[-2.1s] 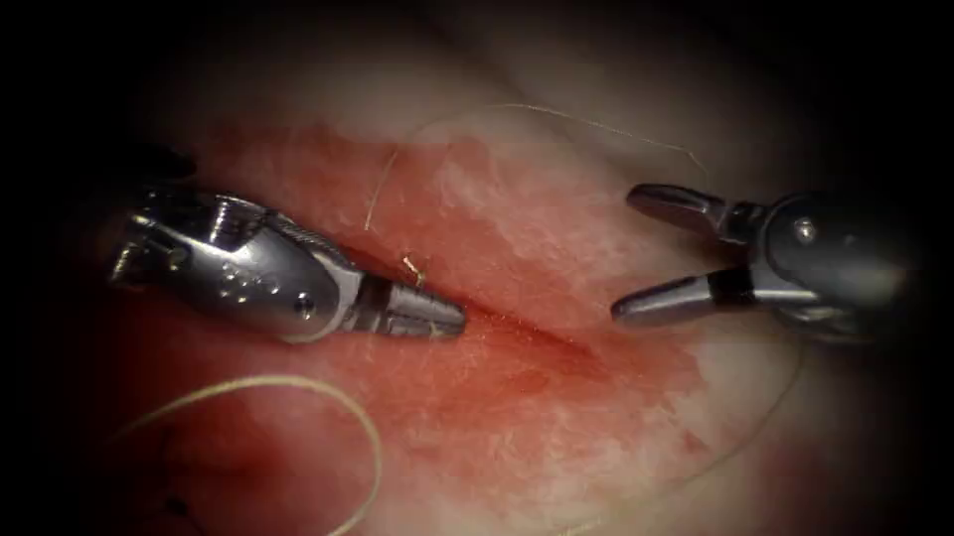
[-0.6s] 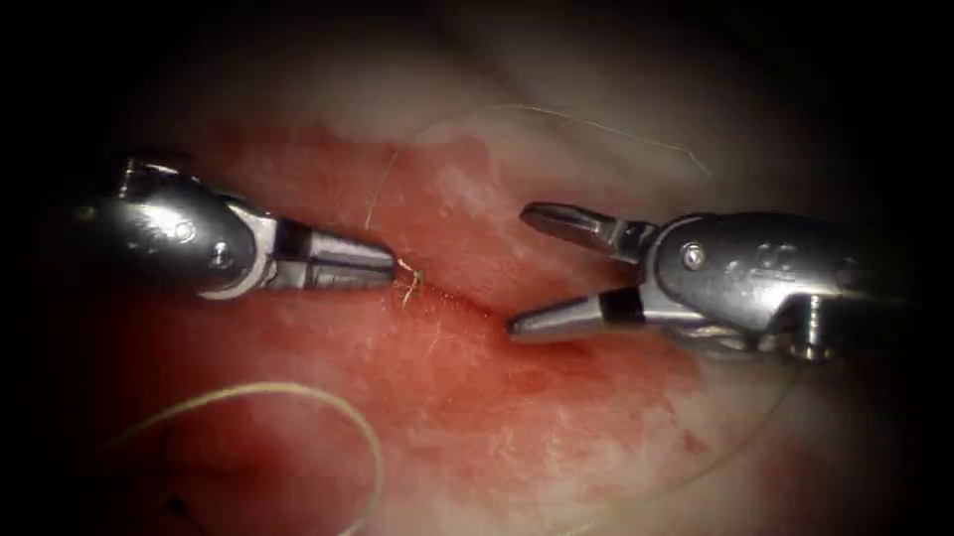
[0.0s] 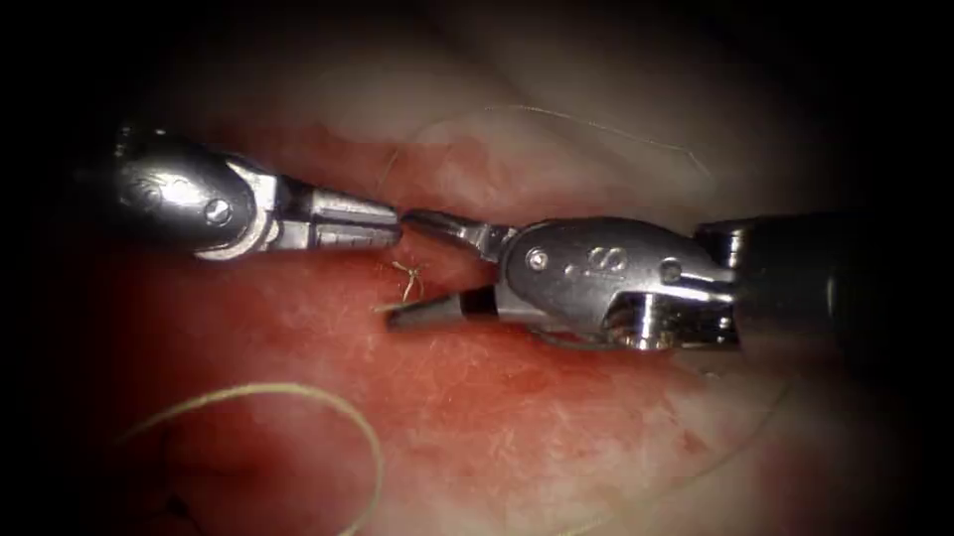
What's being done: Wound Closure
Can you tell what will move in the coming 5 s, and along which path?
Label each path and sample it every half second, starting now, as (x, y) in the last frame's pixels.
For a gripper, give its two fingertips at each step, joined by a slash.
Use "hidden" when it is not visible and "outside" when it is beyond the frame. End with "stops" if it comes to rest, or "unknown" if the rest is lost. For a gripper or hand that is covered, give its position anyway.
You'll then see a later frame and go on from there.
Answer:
short suture tail piece: (395, 304) (413, 317) (426, 317) (427, 314) (406, 289) (390, 271) (387, 270) (384, 269) (382, 268) (335, 230) (339, 91)
left gripper: (400, 217)/(400, 235) (416, 214)/(414, 277) (429, 271)/(416, 335) (439, 302)/(432, 333) (421, 286)/(418, 302) (405, 264)/(402, 279) (402, 260)/(400, 275) (400, 261)/(398, 275) (399, 263)/(396, 276) (349, 223)/(346, 239) (355, 79)/(353, 89)
right gripper: (402, 219)/(386, 319) (525, 225)/(514, 333) (569, 223)/(558, 331) (566, 223)/(553, 333) (505, 220)/(493, 327) (427, 220)/(415, 323) (363, 224)/(350, 323) (332, 232)/(322, 315) (310, 242)/(304, 305) (451, 208)/(440, 307) (549, 201)/(535, 314)

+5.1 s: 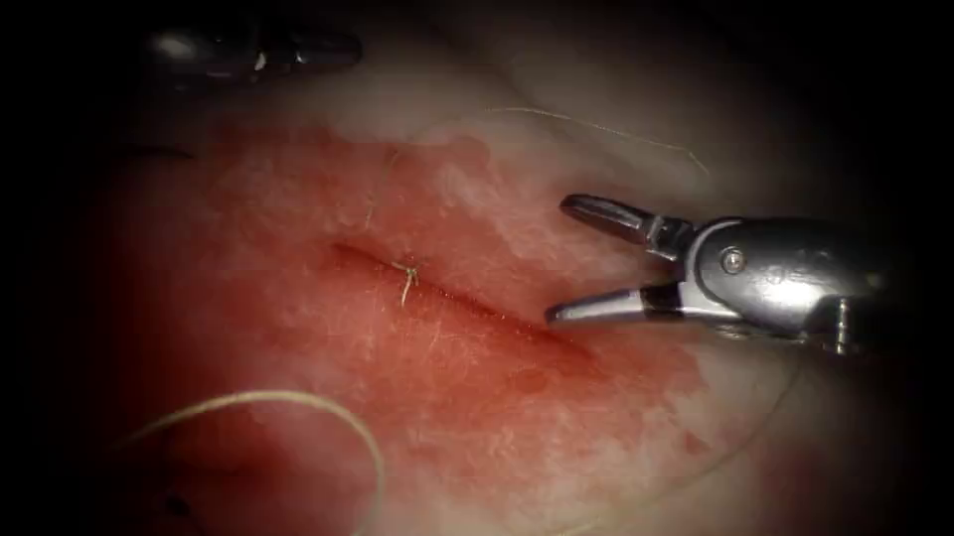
curved suture needle: (146, 164) (146, 164) (137, 174) (128, 184) (125, 201) (131, 228) (132, 235) (157, 214) (282, 182) (387, 199) (430, 193)
long yellow suture thread: (370, 467) (374, 475) (368, 484) (362, 493) (383, 502) (445, 510) (462, 513) (425, 507) (394, 494) (389, 471) (388, 456)
short suture tail piece: (344, 60) (353, 89) stops
left gripper: (361, 46)/(359, 55) (361, 73)/(371, 110) outside outside outside (161, 170)/(158, 179) (170, 184)/(168, 194) (190, 191)/(187, 200) (328, 152)/(324, 162) (432, 167)/(430, 176) (473, 160)/(470, 169)
right gripper: (560, 203)/(547, 316) (546, 211)/(531, 320) (548, 211)/(533, 321) (550, 211)/(535, 321) (551, 211)/(536, 322) (550, 211)/(534, 322) (552, 212)/(535, 322) (566, 213)/(549, 324) (591, 213)/(573, 327) (470, 233)/(447, 353) (402, 234)/(372, 366)

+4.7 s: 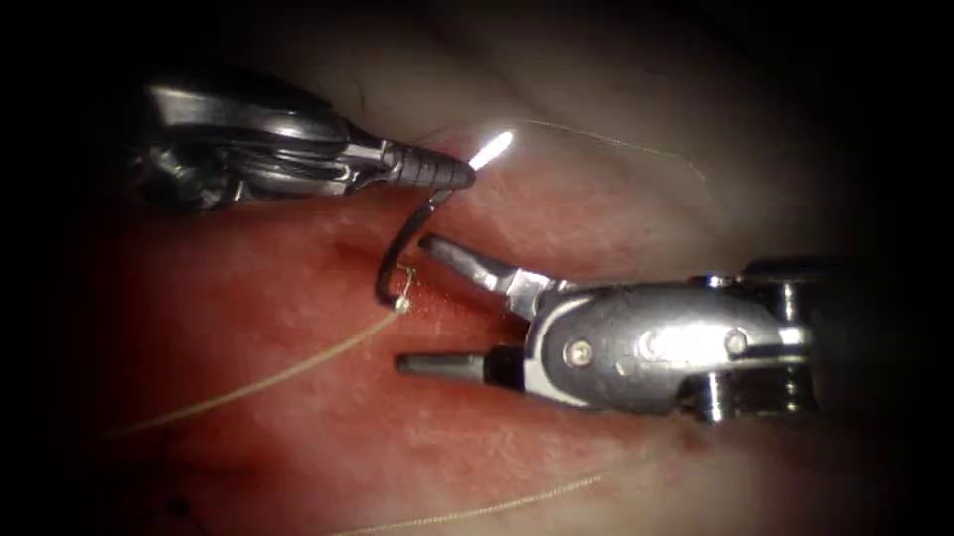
curved suture needle: (429, 205) (432, 186) (439, 175) (448, 186) (466, 229) (495, 283) (504, 255) (487, 277) (477, 267) (477, 258) (473, 164)
long yellow suture thread: (388, 462) (388, 454) (389, 453) (419, 468) (506, 482) (552, 479) (540, 482) (522, 488) (521, 487) (537, 484) (607, 443)
left gripper: (474, 173)/(473, 182) (473, 153)/(470, 162) (480, 141)/(477, 150) (481, 131)/(478, 141) (402, 124)/(399, 155) (295, 140)/(288, 216) (450, 171)/(452, 255) (471, 182)/(474, 261) (429, 218)/(421, 278) (422, 246)/(419, 261) (428, 165)/(426, 178)
right gripper: (422, 241)/(396, 363) (396, 229)/(362, 364) (396, 222)/(356, 339) (413, 247)/(394, 290) (501, 288)/(494, 330) (544, 341)/(552, 377) (535, 331)/(544, 353) (501, 350)/(513, 374) (502, 317)/(520, 365) (540, 231)/(571, 348) (645, 194)/(635, 349)

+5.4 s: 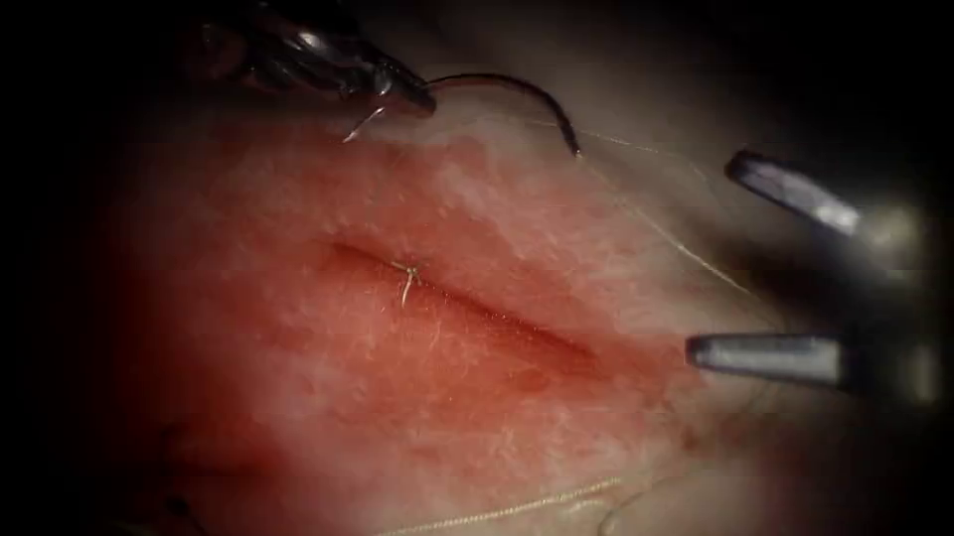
curved suture needle: (470, 89) (474, 132) (479, 175) (484, 202) (490, 205) (511, 210) (579, 221) (599, 214) (589, 206) (577, 205) (568, 210)
long yellow suture thread: (663, 409) (629, 407) (595, 404) (573, 401) (569, 400) (573, 398) (599, 388) (593, 373) (579, 375) (566, 372) (556, 370)
left gripper: (434, 101)/(431, 112) (450, 155)/(447, 164) (466, 208)/(464, 217) (479, 241)/(477, 250) (487, 245)/(485, 254) (493, 236)/(497, 253) (496, 212)/(517, 265) (509, 318)/(515, 389) (493, 339)/(497, 398) (497, 361)/(501, 422) (495, 357)/(499, 417)
right gripper: (729, 164)/(687, 350) (680, 145)/(633, 301) (631, 127)/(579, 251) (588, 115)/(538, 207) (551, 111)/(516, 169) (537, 112)/(515, 141) (601, 127)/(584, 152) (612, 127)/(593, 152) (598, 121)/(577, 151) (579, 122)/(560, 153) (568, 129)/(547, 159)

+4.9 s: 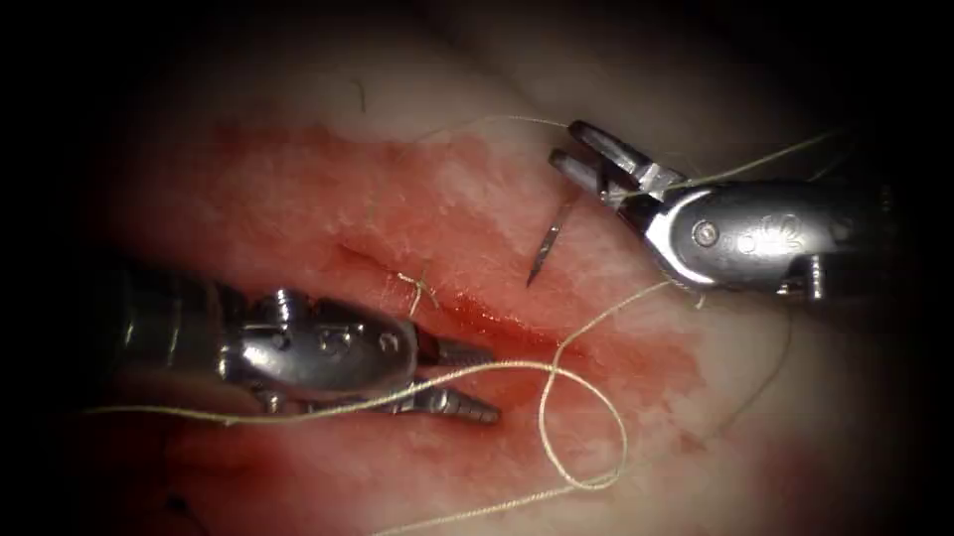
curved suture needle: (569, 207) (560, 220) (552, 233) (543, 246) (528, 275) (513, 304) (494, 331) (490, 348) (493, 353) (498, 344) (502, 336)
long yellow suture thread: (558, 369) (552, 373) (547, 376) (541, 380) (532, 400) (524, 420) (516, 437) (514, 451) (521, 454) (524, 446) (528, 434)
knotted suture stitch: (417, 289) (417, 289) (417, 289) (417, 289) (417, 292) (416, 296) (416, 302) stops
right gripper: (571, 127)/(550, 156) (557, 141)/(537, 171) (543, 155)/(523, 185) (529, 170)/(510, 199) (510, 202)/(493, 232) (491, 235)/(476, 264) (473, 261)/(457, 292) (470, 278)/(452, 310) (473, 285)/(455, 317) (478, 276)/(457, 308) (490, 266)/(469, 295)

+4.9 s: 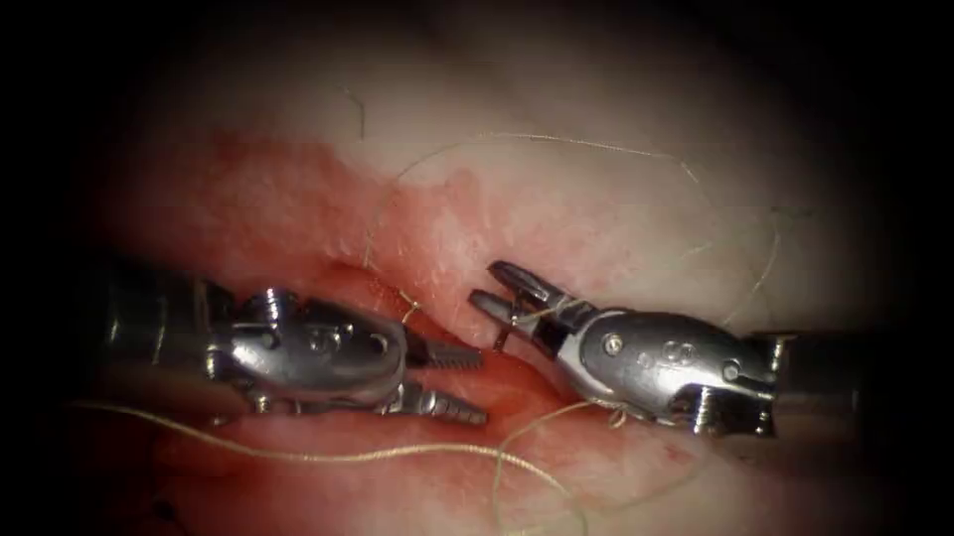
curved suture needle: (502, 337) (498, 332) (506, 324) (523, 313) (505, 303) (486, 315) (484, 314) (491, 310) (500, 307) (495, 321) (470, 361)
long yellow suture thread: (528, 435) (529, 429) (541, 423) (560, 415) (549, 404) (529, 394) (522, 388) (530, 400) (541, 416) (540, 434) (524, 456)
knotted suture stitch: (411, 307) (411, 309) (413, 323) (417, 344) (409, 344) (397, 354) (393, 356) (395, 358) (398, 361) (400, 365) (402, 369)
left gripper: (483, 360)/(486, 418) (483, 361)/(486, 421) (484, 383)/(488, 439) (486, 419)/(491, 469) (474, 417)/(476, 465) (453, 419)/(455, 463) (445, 419)/(449, 463) (441, 428)/(444, 475) (436, 441)/(438, 490) (433, 449)/(433, 499) (432, 452)/(431, 501)
right gripper: (490, 266)/(470, 296) (487, 264)/(467, 292) (499, 254)/(481, 282) (522, 238)/(505, 268) (487, 228)/(473, 261) (452, 239)/(441, 271) (455, 238)/(442, 266) (468, 238)/(455, 266) (481, 239)/(469, 269) (480, 255)/(468, 286) (459, 294)/(445, 325)

